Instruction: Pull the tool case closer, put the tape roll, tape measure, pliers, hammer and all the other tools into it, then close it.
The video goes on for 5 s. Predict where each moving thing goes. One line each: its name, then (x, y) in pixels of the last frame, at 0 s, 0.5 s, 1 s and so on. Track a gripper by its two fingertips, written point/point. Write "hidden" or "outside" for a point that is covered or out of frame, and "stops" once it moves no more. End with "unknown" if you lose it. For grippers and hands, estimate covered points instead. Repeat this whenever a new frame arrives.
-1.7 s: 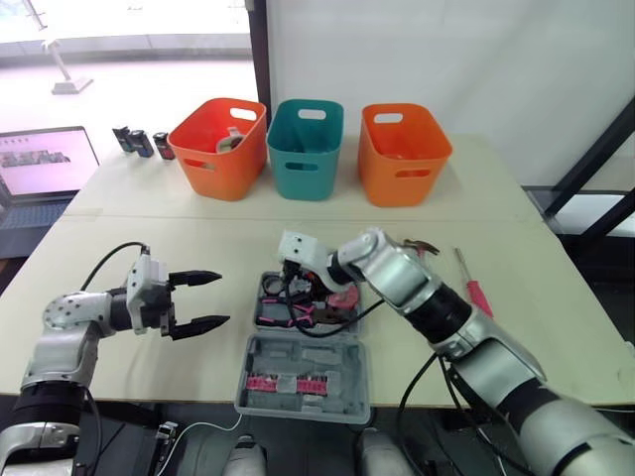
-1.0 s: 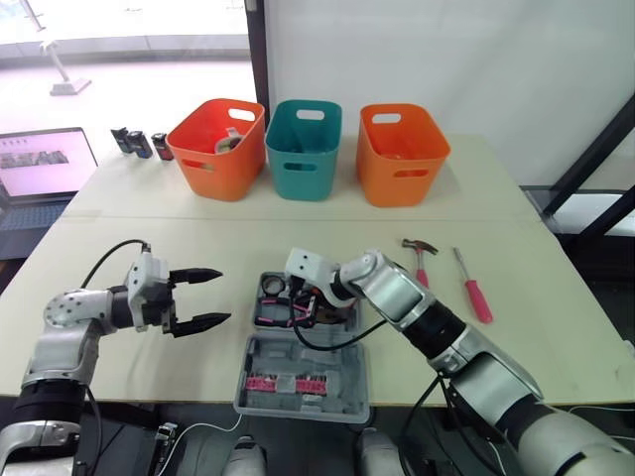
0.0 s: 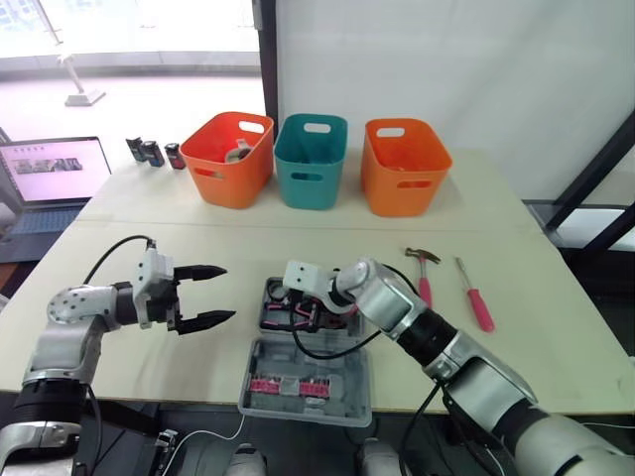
grey tool case: (309, 351) (309, 349) (309, 348) (309, 343) (311, 329) (315, 320) (321, 318) stops
pink tape measure: (345, 299) (346, 297) (346, 296) (346, 291) (347, 281) (350, 274) stops
pink and black pliers: (304, 318) (304, 316) (304, 315) (304, 311) (306, 299) (309, 291) stops
black tape roll: (278, 291) (278, 288) (277, 287) (278, 282) (282, 272) (286, 265) stops
left gripper: (227, 271)/(236, 312) (229, 305)/(232, 319) (240, 330)/(240, 333) (253, 333)/(253, 336) (264, 314)/(264, 317) (272, 302)/(272, 305) (276, 302)/(276, 305) (278, 302)/(278, 305) (277, 303)/(277, 306) (270, 304)/(270, 307) (205, 309)/(214, 315)
right gripper: (340, 298)/(343, 302) (379, 308)/(380, 311) (385, 325)/(385, 328) (372, 333)/(372, 337) (364, 320)/(364, 324) (360, 311)/(360, 315) (364, 308)/(364, 312) (366, 306)/(366, 310) (364, 306)/(364, 310) (365, 306)/(365, 310) (422, 309)/(415, 316)

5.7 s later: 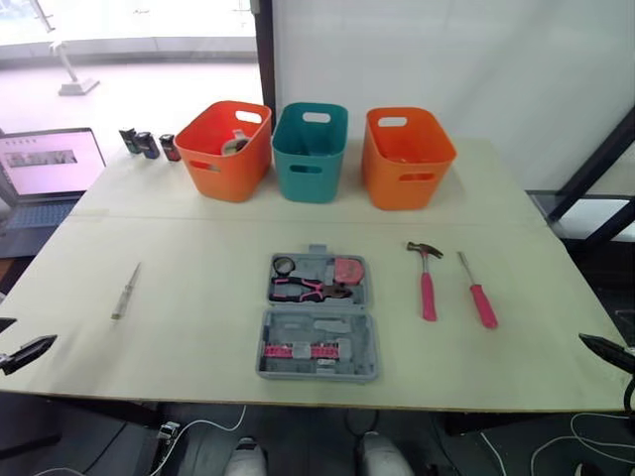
clear tester screwdriver: (125, 293) (125, 293) (127, 291) (133, 287) (134, 286) (147, 269) (178, 247) (218, 254) (190, 295) (183, 302) (185, 298)
left gripper: (17, 319)/(57, 336) (13, 316)/(55, 331) (52, 311)/(95, 306) (126, 291)/(143, 288) (131, 292)/(147, 291) (145, 274)/(151, 275) (176, 250)/(180, 252) (215, 253)/(219, 258) (188, 294)/(190, 298) (181, 301)/(184, 305) (185, 296)/(188, 300)
right gripper: (610, 319)/(578, 334) (607, 315)/(573, 333) (449, 258)/(427, 293) (365, 257)/(353, 303) (357, 260)/(347, 307) (361, 263)/(349, 308) (366, 265)/(351, 309) (370, 267)/(351, 311) (372, 272)/(352, 315) stops

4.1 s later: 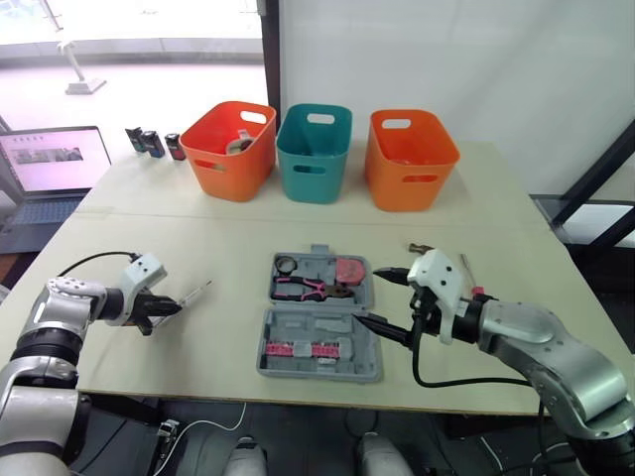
clear tester screwdriver: (182, 304) (184, 301) (186, 297) (236, 300) (291, 302) (311, 309) (309, 314) (308, 309) stops
left gripper: (179, 304)/(182, 308) (182, 300)/(185, 304) (186, 296)/(189, 299) (233, 298)/(235, 303) (283, 300)/(286, 306) (303, 307)/(304, 313) (301, 312)/(302, 317) (300, 307)/(301, 312) stops
right gripper: (372, 273)/(352, 315) (374, 273)/(353, 315) (375, 274)/(354, 315) (374, 274)/(354, 315) (373, 274)/(353, 315) (374, 278)/(355, 320) (375, 283)/(357, 326) (376, 285)/(356, 327) stops

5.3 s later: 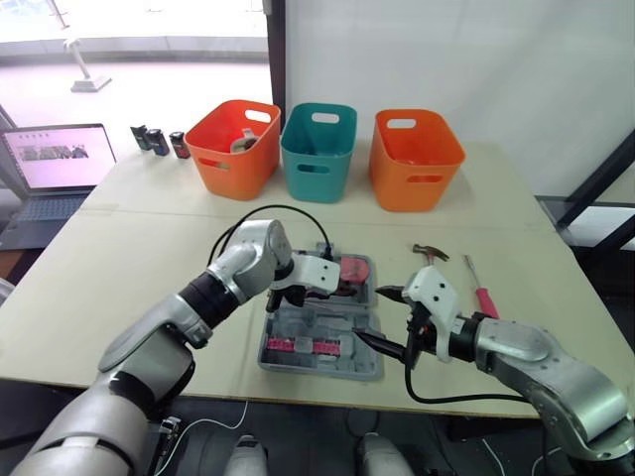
left gripper: (301, 302)/(302, 307) (301, 303)/(302, 308) (302, 303)/(303, 308) (303, 303)/(304, 308) (307, 303)/(308, 308) (310, 302)/(311, 310) (309, 302)/(306, 320) (306, 299)/(303, 314) (301, 293)/(301, 299) (299, 302)/(299, 306) (308, 309)/(308, 313)

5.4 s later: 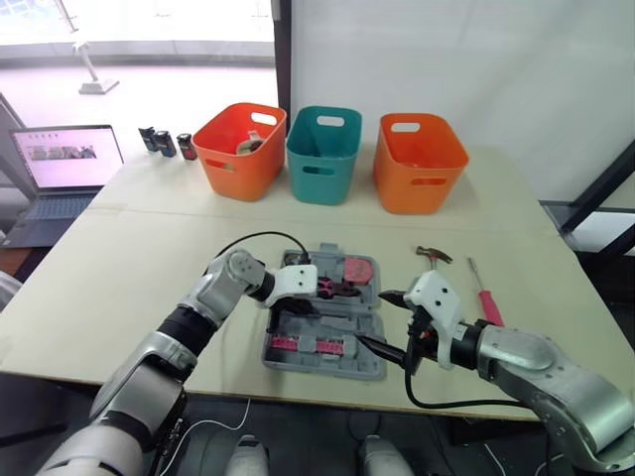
pink-handled hammer: (435, 283) (431, 282) (432, 282) (428, 280) (424, 279) (427, 279) (429, 279) (431, 279) (426, 307) (420, 343) (419, 342)
left gripper: (316, 309)/(316, 313) (278, 250)/(277, 254) (139, 292)/(154, 329) (133, 302)/(154, 336) (206, 277)/(231, 310) (247, 281)/(264, 325) (245, 288)/(262, 332) (244, 296)/(260, 340) (248, 296)/(263, 340) stops
right gripper: (377, 295)/(355, 335) (398, 294)/(374, 332) (550, 328)/(514, 354) (558, 333)/(523, 355) (489, 307)/(454, 325) (438, 273)/(414, 273) (437, 272)/(419, 272) (435, 270)/(424, 271) (428, 294)/(419, 295) (421, 316)/(410, 321) (429, 262)/(407, 286)

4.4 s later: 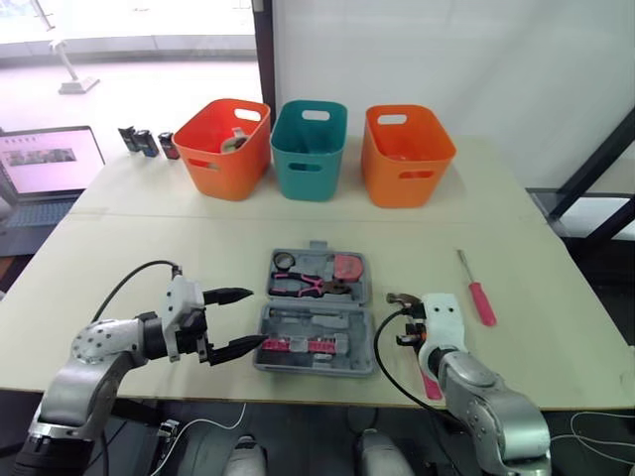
pink-handled hammer: (420, 343) (419, 343) (420, 343) (423, 345) (420, 342) (412, 330) (420, 306) (424, 296) (424, 309) (425, 321) (426, 322)
left gripper: (254, 293)/(269, 336) (251, 294)/(266, 338) (249, 295)/(265, 339) (252, 295)/(268, 339) (253, 301)/(267, 348) (257, 303)/(268, 354) (259, 297)/(266, 350) (256, 304)/(255, 361) (254, 310)/(250, 368) stops
right gripper: (420, 326)/(411, 328) (427, 273)/(407, 293) (428, 240)/(401, 273) (409, 286)/(386, 308) (417, 311)/(393, 317) (416, 311)/(408, 313) (424, 290)/(416, 292) (432, 300)/(424, 304) (432, 320)/(425, 323) (435, 321)/(418, 323) (443, 344)/(417, 340)

